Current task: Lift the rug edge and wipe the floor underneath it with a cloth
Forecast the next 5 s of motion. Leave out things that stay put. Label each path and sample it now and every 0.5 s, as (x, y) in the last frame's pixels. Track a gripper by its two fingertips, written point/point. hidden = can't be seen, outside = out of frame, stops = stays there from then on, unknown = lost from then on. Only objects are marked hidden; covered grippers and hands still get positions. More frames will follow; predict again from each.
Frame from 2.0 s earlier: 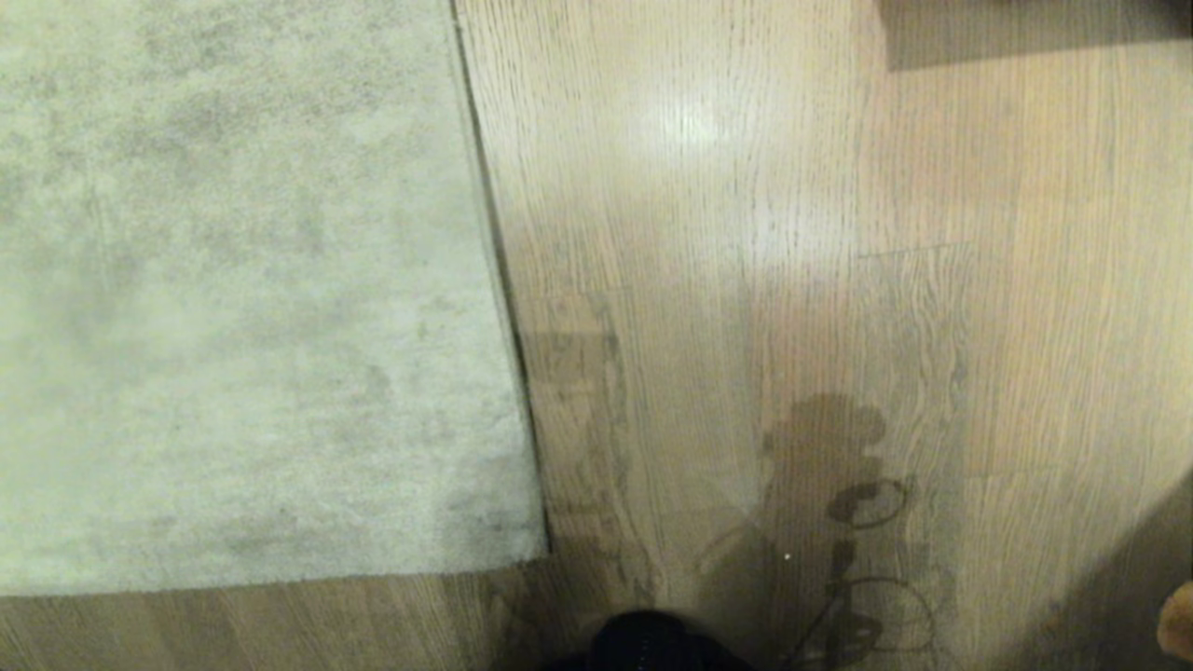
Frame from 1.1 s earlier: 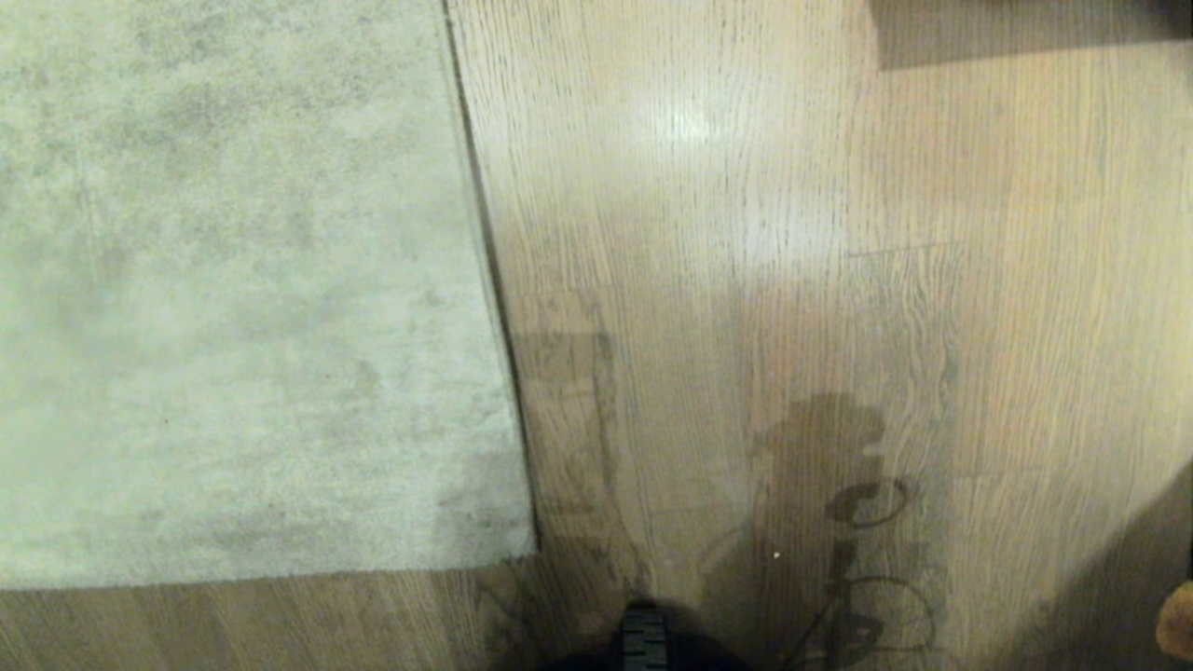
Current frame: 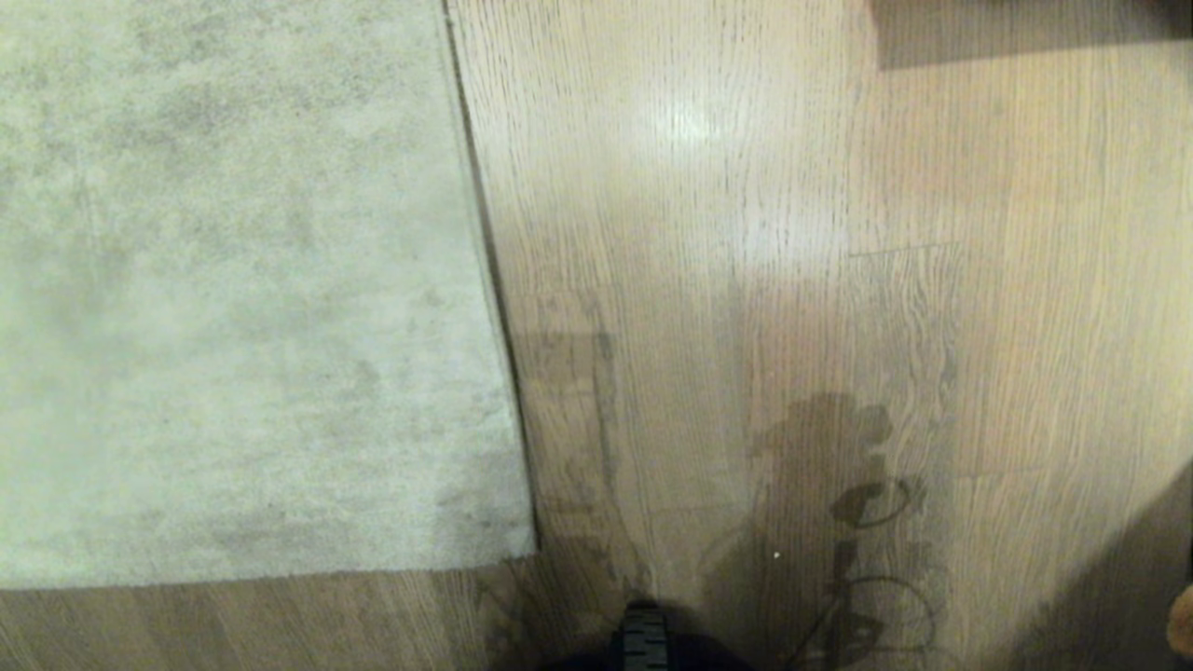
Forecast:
orange and gray cloth: (1187, 621) (1187, 582) (1170, 535) (1150, 497) (1138, 390) (1106, 312) (1086, 288) stops
robot's right gripper: outside outside outside (1166, 475)/(1186, 482) (1152, 380)/(1169, 387) (1109, 306)/(1123, 312) (1087, 287)/(1100, 293) (1066, 281)/(1113, 301) (1058, 269)/(1126, 299) (1069, 252)/(1149, 287) (1093, 255)/(1183, 294)

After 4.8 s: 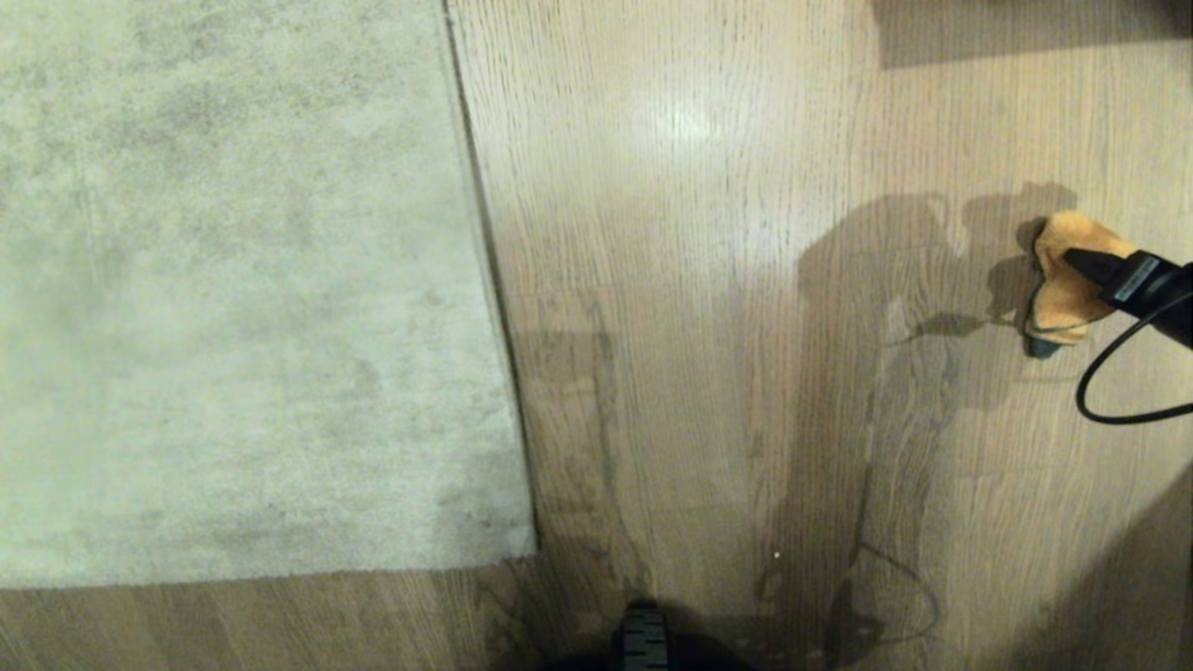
robot's right gripper: (1083, 254)/(1169, 291) (1110, 260)/outside (1130, 281)/outside (1163, 317)/outside outside (1191, 422)/outside outside outside outside outside outside

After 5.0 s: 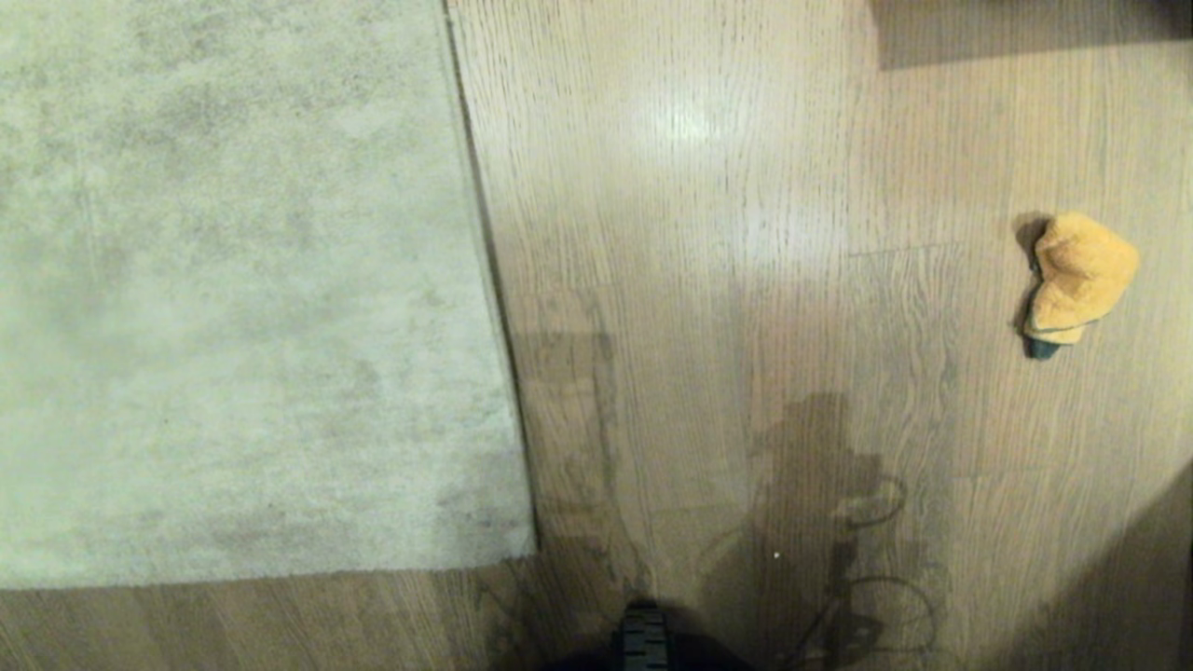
orange and gray cloth: (1079, 281) (1079, 281) (1079, 281) (1075, 283) (1049, 297) (1005, 322) (969, 346) (941, 370) (919, 394) (901, 419) (888, 444)

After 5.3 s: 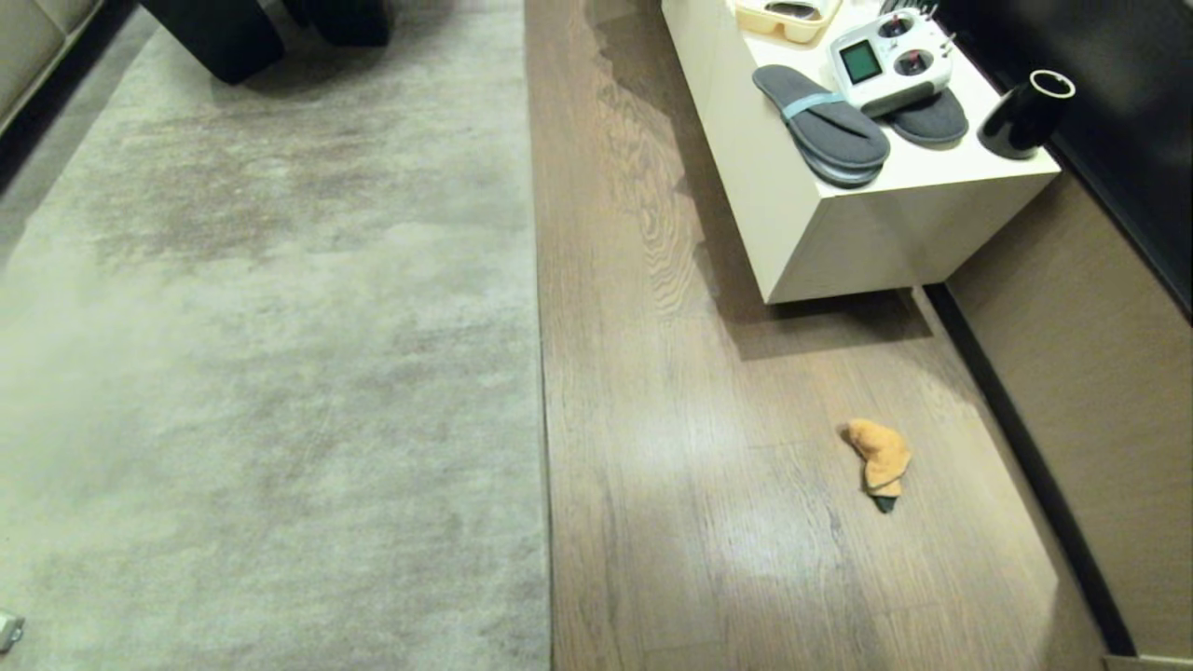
orange and gray cloth: (880, 460) (872, 487) (863, 513) (858, 541) (855, 561) stops

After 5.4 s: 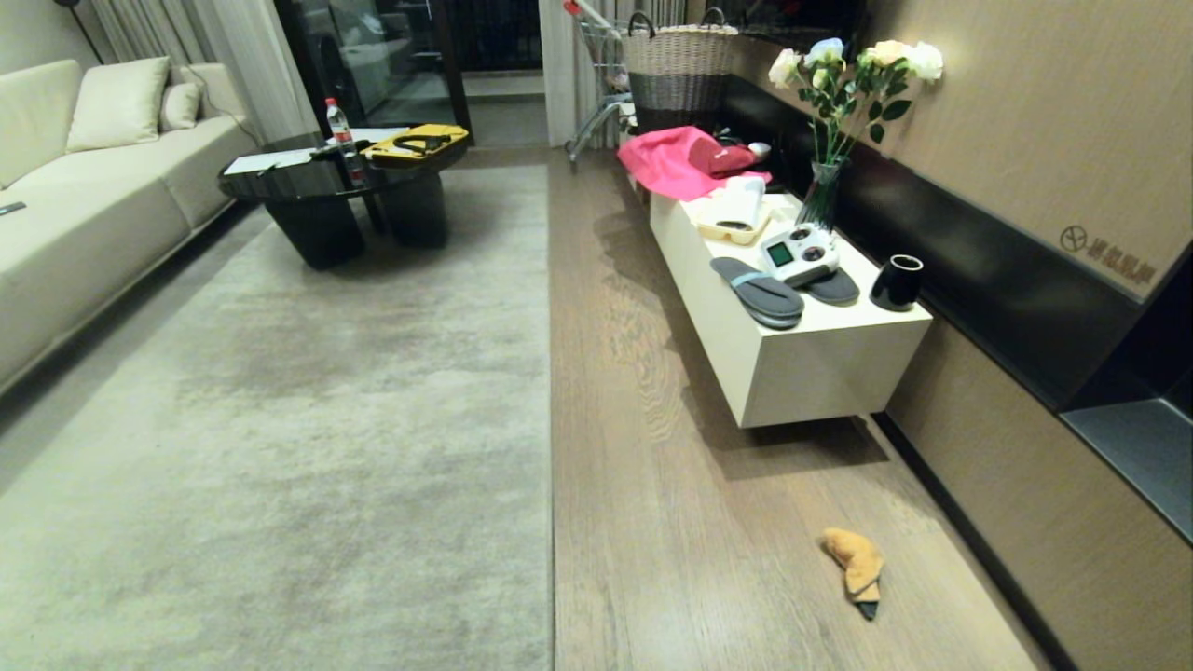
orange and gray cloth: (854, 567) (851, 571) (843, 585) (834, 598) (826, 610) (817, 622) (811, 629) stops

